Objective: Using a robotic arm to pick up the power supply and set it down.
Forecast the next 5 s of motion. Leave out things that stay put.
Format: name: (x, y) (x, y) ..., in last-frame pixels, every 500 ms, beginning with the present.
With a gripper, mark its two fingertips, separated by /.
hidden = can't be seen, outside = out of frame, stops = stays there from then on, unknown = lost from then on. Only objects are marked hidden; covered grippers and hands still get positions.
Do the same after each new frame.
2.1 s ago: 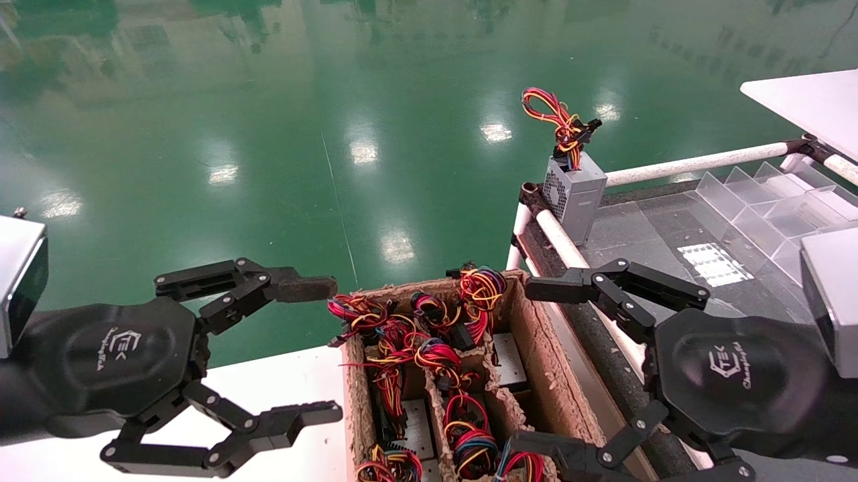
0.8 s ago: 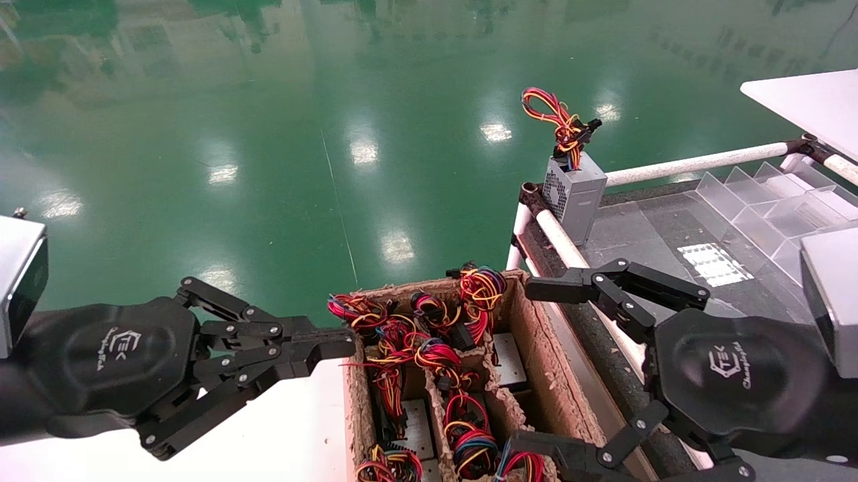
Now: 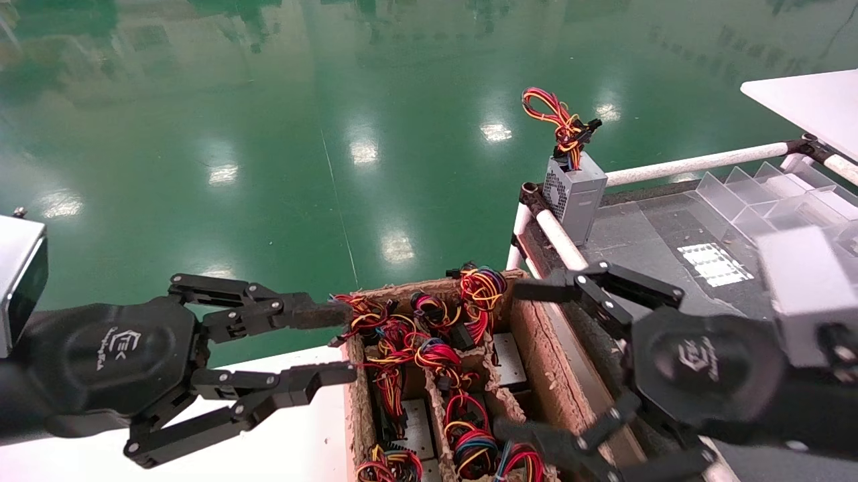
gray power supply with bundled cables: (493, 359) (493, 359) (493, 359) (493, 359) (493, 359) (493, 358) (501, 331) (510, 243) (527, 133) (597, 67) (697, 88)
robot's left gripper: (354, 364)/(353, 325) (343, 396)/(344, 300) (329, 421)/(332, 284) (324, 428)/(328, 280) stops
robot's right gripper: (501, 405)/(515, 303) (489, 348)/(511, 279) (483, 294)/(512, 257) (467, 296)/(494, 264) (468, 305)/(489, 278) (476, 294)/(486, 282) (493, 254)/(497, 250) (530, 128)/(534, 124) outside outside outside

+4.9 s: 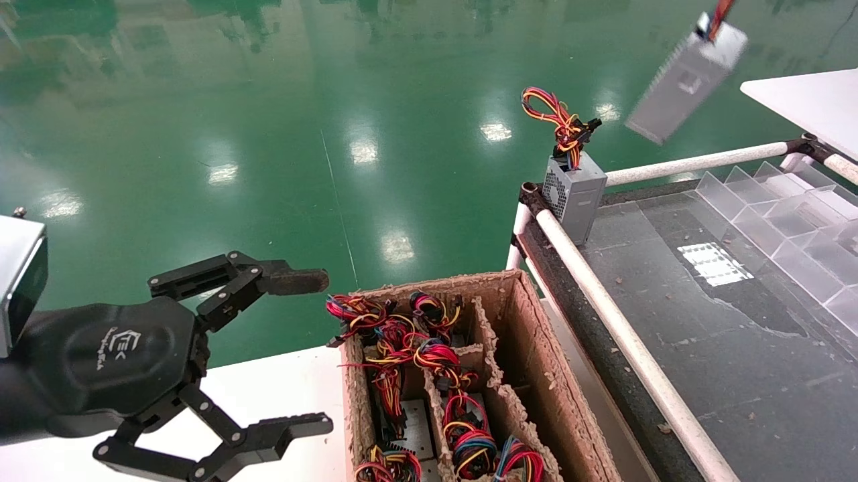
gray power supply with bundled cables: (693, 70) (712, 163) (645, 174) (629, 174) (637, 181) (632, 190) (620, 180) (611, 173) stops
robot's right gripper: outside (745, 36)/(751, 33) (684, 69)/(689, 67) (658, 73)/(663, 71) (666, 82)/(671, 79) (662, 88)/(666, 85) (635, 76)/(639, 74) (606, 80)/(610, 77) (601, 92)/(606, 89) (608, 95)/(618, 88) (604, 73)/(634, 56)

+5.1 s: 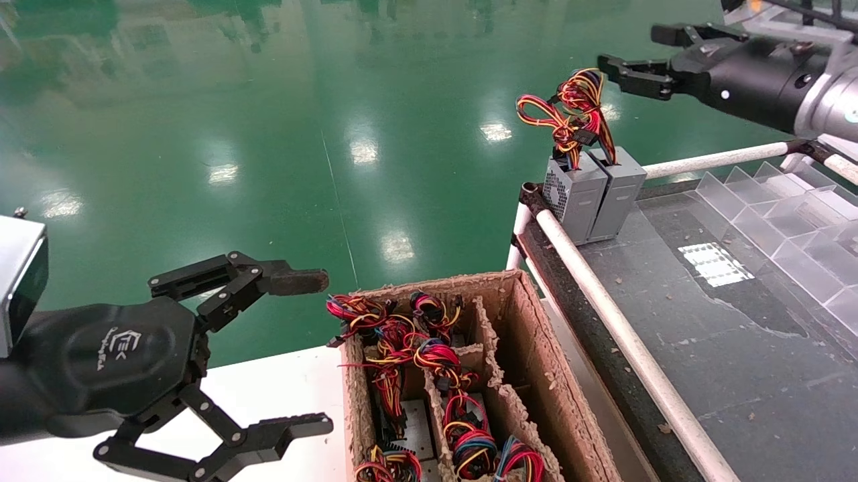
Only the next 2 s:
robot's right gripper: (602, 69)/(635, 49) (591, 78)/(635, 48) (574, 119)/(615, 78) (546, 208)/(577, 149) (520, 389)/(532, 283)

